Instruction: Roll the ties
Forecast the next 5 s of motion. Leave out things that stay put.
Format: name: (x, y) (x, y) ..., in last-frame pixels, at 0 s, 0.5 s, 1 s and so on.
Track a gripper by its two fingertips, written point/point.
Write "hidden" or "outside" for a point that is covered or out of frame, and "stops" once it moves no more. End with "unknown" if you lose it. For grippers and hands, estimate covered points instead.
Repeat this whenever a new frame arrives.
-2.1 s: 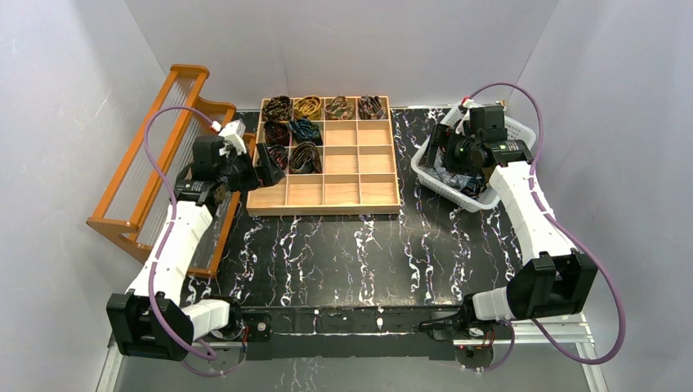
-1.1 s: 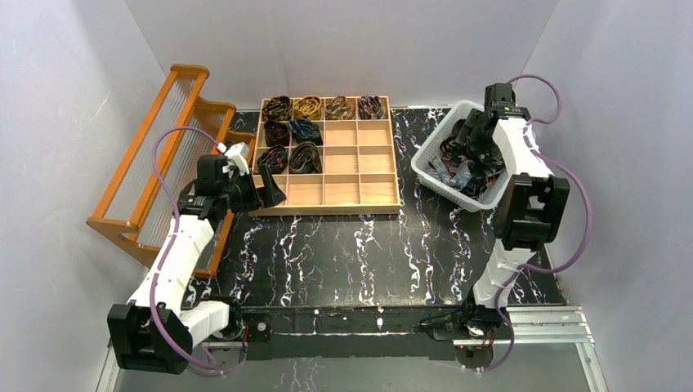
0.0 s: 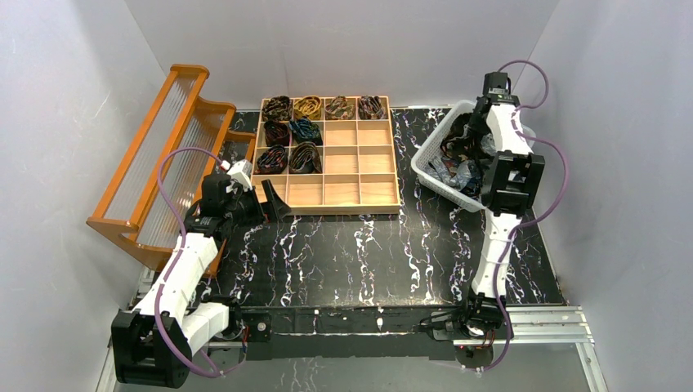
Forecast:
dark floral tie: (467, 142) (466, 127) (431, 124) (382, 148) (375, 208) (386, 247) stops
robot's left gripper: (268, 215)/(291, 209) (269, 215)/(291, 208) (269, 216)/(291, 209) (267, 219)/(289, 210) (271, 219)/(290, 208) (291, 251)/(312, 241) (292, 272)/(314, 264) (293, 274)/(313, 268) (293, 277)/(309, 272) (295, 277)/(311, 272) (289, 277)/(315, 268)
robot's right gripper: (475, 130)/(478, 131) (477, 99)/(480, 100) (418, 101)/(420, 101) (380, 114)/(381, 114) (381, 191)/(384, 191) (412, 231)/(415, 231) (414, 231)/(421, 232) (406, 225)/(431, 227) (417, 236)/(442, 246) (417, 251)/(437, 273) (420, 237)/(436, 266)

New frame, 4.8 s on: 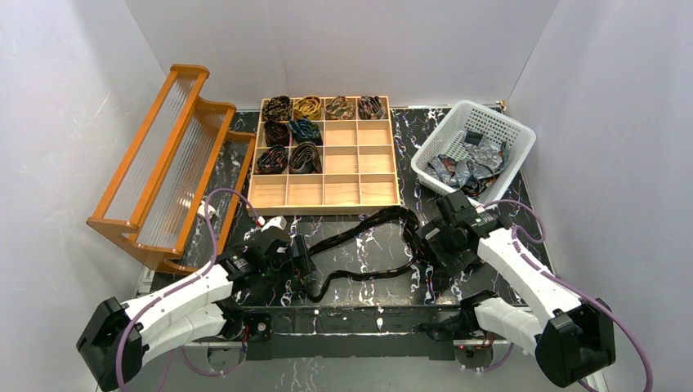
robot's left gripper: (292, 277)/(316, 269) (283, 269)/(307, 258) (281, 270)/(306, 260) (289, 275)/(312, 267) (294, 285)/(312, 278) (301, 285)/(307, 283) (304, 276)/(304, 276) (293, 265)/(293, 265) (284, 277)/(284, 277) (274, 269)/(286, 265) (267, 266)/(291, 254)
robot's right gripper: (417, 243)/(436, 270) (429, 233)/(438, 265) (428, 240)/(434, 270) (436, 247)/(438, 263) (443, 255)/(444, 258) (448, 252)/(449, 254) (452, 238)/(454, 239) (457, 234)/(459, 236) (451, 254)/(452, 255) (439, 238)/(458, 250) (407, 212)/(427, 218)

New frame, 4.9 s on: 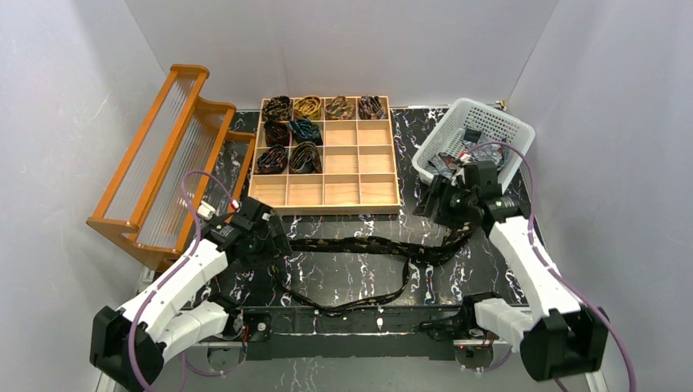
robot's left gripper: (267, 266)/(291, 254) (272, 285)/(289, 275) (280, 284)/(290, 278) (272, 276)/(292, 263) (259, 261)/(282, 243) (263, 259)/(288, 242) (269, 267)/(293, 251) (266, 265)/(290, 249) (265, 265)/(290, 249) (268, 263)/(293, 248) (278, 265)/(302, 252)
robot's right gripper: (413, 212)/(433, 220) (345, 288)/(346, 268) (341, 323)/(337, 306) (328, 296)/(328, 295) (307, 242)/(307, 240) (302, 245)/(303, 234) (308, 247)/(308, 221) (310, 254)/(310, 236) (318, 272)/(318, 272) (318, 268)/(318, 268) (321, 265)/(322, 265)

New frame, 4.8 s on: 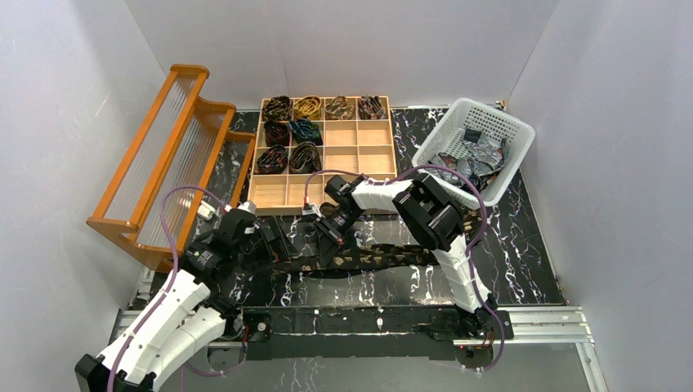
dark floral tie: (375, 257) (375, 246) (375, 244) (375, 245) (375, 245) (375, 245) (376, 247) (381, 248) stops
white plastic basket: (473, 152) (473, 152) (473, 152) (473, 152) (473, 152) (473, 152) (473, 152) (473, 152) (467, 145) (457, 132) (448, 146)
robot's left gripper: (274, 266)/(298, 252) (285, 262)/(309, 251) (284, 262)/(309, 251) (291, 265)/(314, 254) (306, 271)/(330, 265) (305, 268)/(330, 264) (304, 270)/(329, 266) (305, 274)/(329, 273) (311, 279)/(334, 279) stops
robot's right gripper: (321, 267)/(322, 267) (314, 254)/(315, 254) (319, 244)/(323, 243) (359, 222)/(383, 213) (421, 225)/(450, 241) (436, 236)/(459, 259) (445, 245)/(457, 257) (467, 247)/(467, 247) (467, 255)/(467, 255) (448, 235)/(454, 234) (450, 233)/(457, 232)

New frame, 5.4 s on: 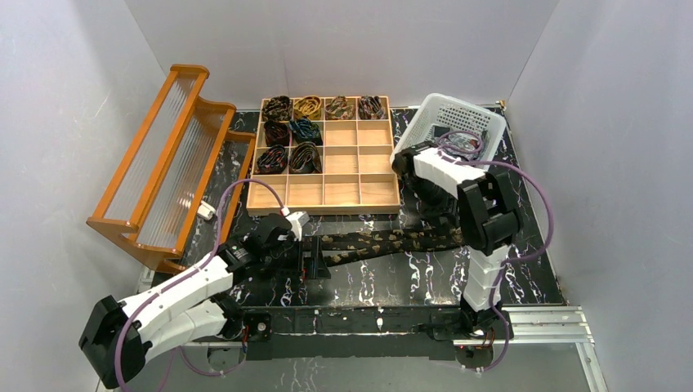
dark floral tie: (386, 243) (386, 243) (388, 243) (396, 256) (396, 257) (399, 255) (401, 253) stops
robot's left gripper: (308, 276)/(331, 276) (302, 268)/(328, 268) stops
robot's right gripper: (441, 227)/(459, 227) (415, 228)/(431, 236) (426, 217)/(433, 222) (439, 237)/(451, 247) (460, 250)/(473, 267) (457, 257)/(465, 267) (456, 248)/(469, 258) (460, 256)/(461, 257) (465, 243)/(466, 243) (460, 244)/(467, 249) (463, 244)/(464, 244)

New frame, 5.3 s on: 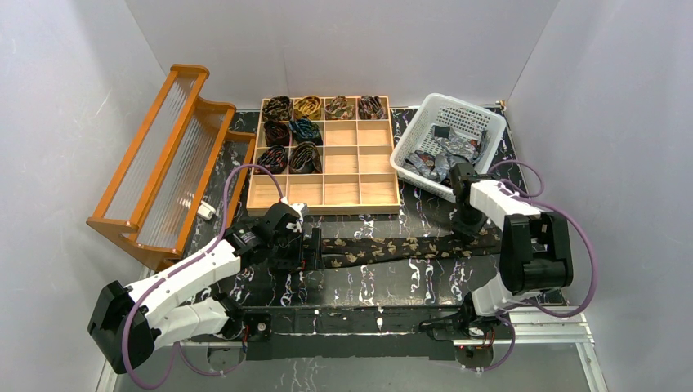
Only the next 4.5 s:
robot's left gripper: (297, 268)/(324, 268) (284, 260)/(312, 254) (264, 254)/(291, 239) (260, 266)/(283, 245) (261, 269)/(283, 247) (261, 271)/(283, 249) (261, 267)/(283, 246) (263, 257)/(286, 238) (261, 261)/(285, 241) (253, 266)/(277, 245)
robot's right gripper: (461, 238)/(469, 243) (442, 210)/(463, 226) (359, 241)/(376, 225) (316, 261)/(321, 231) (312, 269)/(312, 240) (313, 262)/(314, 246) (310, 272)/(310, 268) (311, 262)/(315, 256) (309, 243)/(319, 233) (287, 263)/(297, 247)

